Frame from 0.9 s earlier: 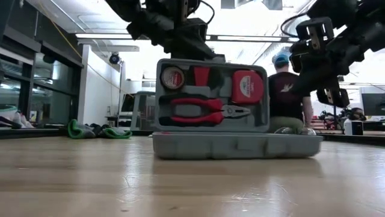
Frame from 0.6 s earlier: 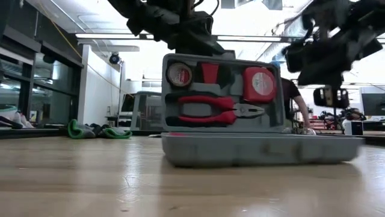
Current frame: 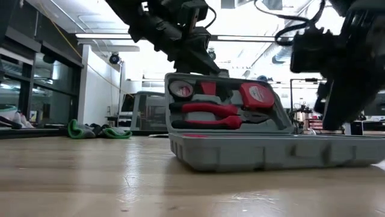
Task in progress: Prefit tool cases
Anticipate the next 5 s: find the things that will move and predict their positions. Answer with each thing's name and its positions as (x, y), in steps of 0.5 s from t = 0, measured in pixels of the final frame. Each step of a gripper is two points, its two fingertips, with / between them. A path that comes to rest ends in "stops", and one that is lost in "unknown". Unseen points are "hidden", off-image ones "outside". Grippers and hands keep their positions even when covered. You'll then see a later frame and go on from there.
gray plastic tool case: (256, 128) (235, 113) (221, 110) (209, 109) (200, 119) (194, 133) (193, 132) (195, 132) (206, 132) (217, 132) (223, 133)
robot's left gripper: (219, 71)/(219, 71) (223, 58)/(223, 57) (223, 51)/(225, 43) (225, 49)/(228, 38) (228, 62)/(232, 51) (261, 88)/(268, 72) (246, 51)/(250, 44) (130, 96)/(132, 94) (142, 145)/(143, 145) (146, 141)/(147, 141) (156, 75)/(157, 74)
robot's right gripper: (328, 127)/(328, 127) (293, 158)/(293, 158) (274, 155)/(274, 155) (268, 149)/(268, 149) (266, 119)/(266, 119) (261, 89)/(261, 89) (250, 90)/(250, 90) (251, 116)/(251, 116) (272, 131)/(272, 131) (289, 129)/(289, 129) (236, 25)/(236, 25)

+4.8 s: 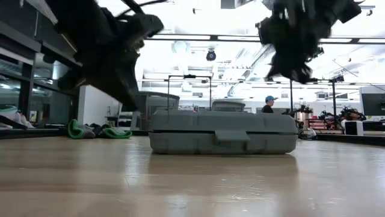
robot's left gripper: (140, 110)/(141, 110) (168, 8)/(169, 6) (170, 5)/(171, 2) outside (144, 24)/(144, 23) (106, 76)/(106, 74) (91, 78)/(91, 77) stops
robot's right gripper: (273, 90)/(273, 90) outside (212, 9)/(212, 9) outside outside (308, 50)/(308, 50) (307, 68)/(307, 68) stops

